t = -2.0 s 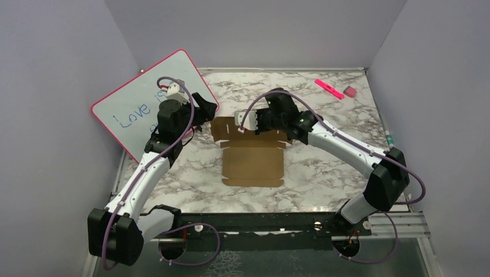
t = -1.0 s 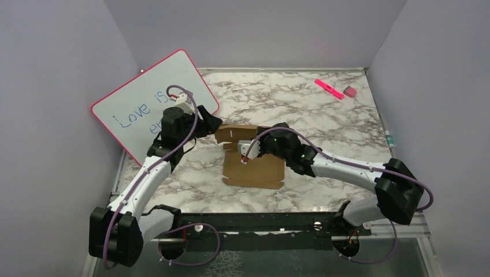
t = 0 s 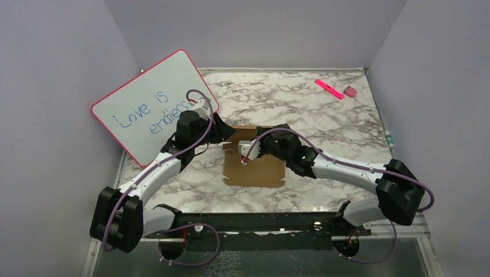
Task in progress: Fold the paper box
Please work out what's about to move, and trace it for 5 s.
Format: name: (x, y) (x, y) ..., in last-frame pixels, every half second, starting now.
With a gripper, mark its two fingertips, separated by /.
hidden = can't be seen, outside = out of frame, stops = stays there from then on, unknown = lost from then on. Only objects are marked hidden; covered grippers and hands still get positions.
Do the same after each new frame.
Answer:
robot's left gripper: (229, 130)/(235, 129) (222, 129)/(229, 128) (207, 116)/(216, 114) (204, 125)/(214, 127) (213, 124)/(220, 126) (219, 127)/(221, 128) (229, 134)/(229, 134) (230, 138)/(230, 138) (233, 137)/(233, 137) (229, 131)/(232, 131) (204, 115)/(218, 115)

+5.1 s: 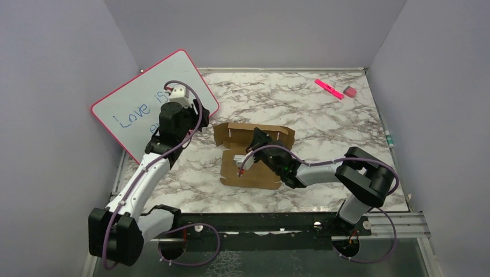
robot's left gripper: (195, 112)/(209, 111) (201, 122)/(213, 123) (212, 128)/(221, 131) (218, 128)/(225, 133) (219, 132)/(226, 137) (223, 131)/(229, 136) (225, 131)/(232, 134) (226, 132)/(233, 135) (227, 131)/(231, 133) (226, 130)/(230, 130) (224, 127)/(228, 126)

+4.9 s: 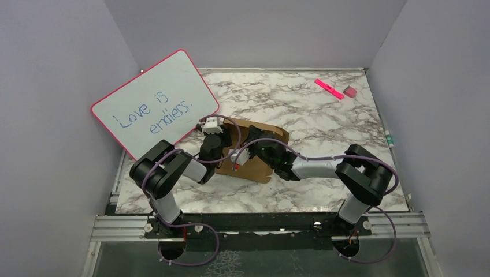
robot's right gripper: (249, 127)/(249, 127) (249, 129)/(249, 129) (250, 129)/(250, 129) (249, 126)/(249, 126) (253, 132)/(252, 128) (263, 136)/(265, 126) (272, 129)/(275, 117) (268, 137)/(269, 126) (263, 133)/(263, 127) (261, 129)/(261, 129) (260, 130)/(260, 130)

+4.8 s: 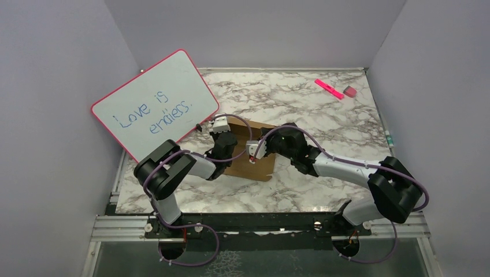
brown cardboard box: (250, 148) (248, 148) (246, 148) (243, 148) (243, 150) (243, 150) (243, 150) (243, 150) (240, 151) (236, 152) (236, 152)
robot's left gripper: (224, 127)/(224, 127) (219, 133)/(224, 132) (207, 133)/(220, 131) (210, 137)/(225, 136) (205, 122)/(221, 120) (208, 116)/(224, 113) (214, 119)/(227, 116) (218, 118)/(229, 117) (221, 120)/(230, 118) (210, 124)/(221, 121) (204, 126)/(219, 123)
robot's right gripper: (260, 130)/(260, 130) (259, 129)/(259, 129) (258, 127)/(258, 127) (257, 129)/(257, 126) (260, 128)/(266, 117) (265, 129)/(279, 122) (270, 134)/(278, 134) (268, 130)/(275, 131) (266, 130)/(271, 131) (259, 129)/(264, 129) (270, 129)/(278, 128)

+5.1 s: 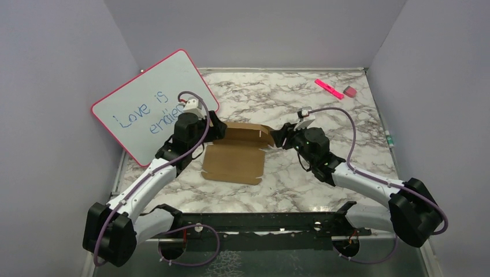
brown cardboard box: (236, 152) (236, 152) (236, 151) (233, 144) (232, 144) (230, 144) (230, 144) (230, 144) (228, 143) (227, 143) (222, 144)
robot's left gripper: (211, 127)/(226, 125) (242, 140)/(257, 145) (248, 144)/(262, 152) (246, 141)/(261, 150) (246, 139)/(259, 146) (244, 141)/(253, 145) (244, 143)/(254, 147) stops
robot's right gripper: (272, 130)/(281, 129) (274, 132)/(280, 130) (272, 133)/(272, 133) (269, 136)/(269, 136) (269, 136)/(269, 136) (267, 138)/(268, 137) (269, 136)/(273, 132) (270, 140)/(275, 138) (260, 146)/(263, 144) (256, 146)/(260, 143) (254, 148)/(257, 145)

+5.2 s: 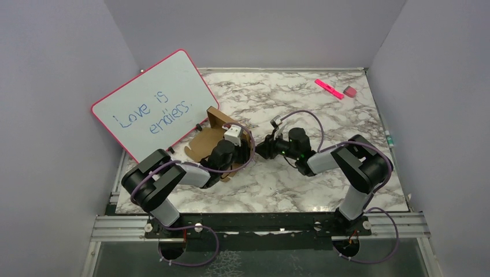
brown cardboard box: (220, 144) (218, 145) (219, 145) (218, 146) (217, 149) (215, 155) (207, 162) (205, 163) (204, 164) (202, 163) (200, 165)
robot's left gripper: (242, 146)/(251, 149) (232, 156)/(240, 157) (230, 161)/(236, 162) (232, 160)/(238, 161) (234, 161)/(240, 162) (238, 164)/(244, 165) (237, 162)/(244, 164) (211, 136)/(227, 135) (164, 133)/(183, 127) (174, 129)/(191, 125) (182, 130)/(197, 127)
robot's right gripper: (253, 149)/(256, 146) (251, 149)/(255, 146) (255, 158)/(260, 154) (249, 157)/(254, 152) (244, 154)/(248, 149) (243, 152)/(248, 147) (240, 150)/(245, 145) (239, 154)/(243, 148) (239, 156)/(242, 150) (238, 160)/(241, 151) (236, 161)/(240, 151)

